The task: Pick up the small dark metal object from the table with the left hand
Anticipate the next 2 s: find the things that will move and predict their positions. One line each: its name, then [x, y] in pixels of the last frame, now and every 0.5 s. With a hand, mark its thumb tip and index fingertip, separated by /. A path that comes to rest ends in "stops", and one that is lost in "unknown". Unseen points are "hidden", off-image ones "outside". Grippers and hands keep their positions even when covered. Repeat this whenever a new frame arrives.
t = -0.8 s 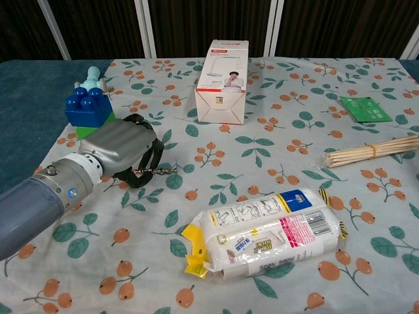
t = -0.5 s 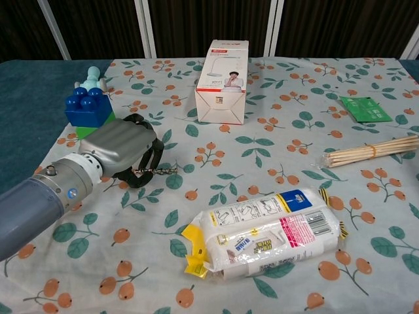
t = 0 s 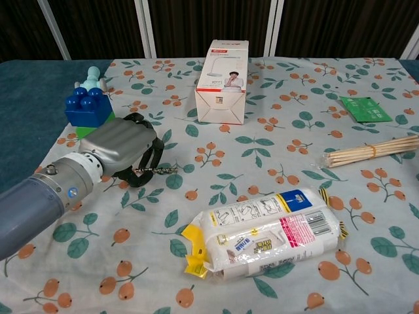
small dark metal hair clip: [155, 171] [156, 171] [162, 134] [176, 90] [209, 35]
left robot hand: [137, 183]/[145, 178] [137, 184]/[145, 179] [143, 147]/[151, 143] [155, 104]/[163, 99] [185, 50]/[194, 44]

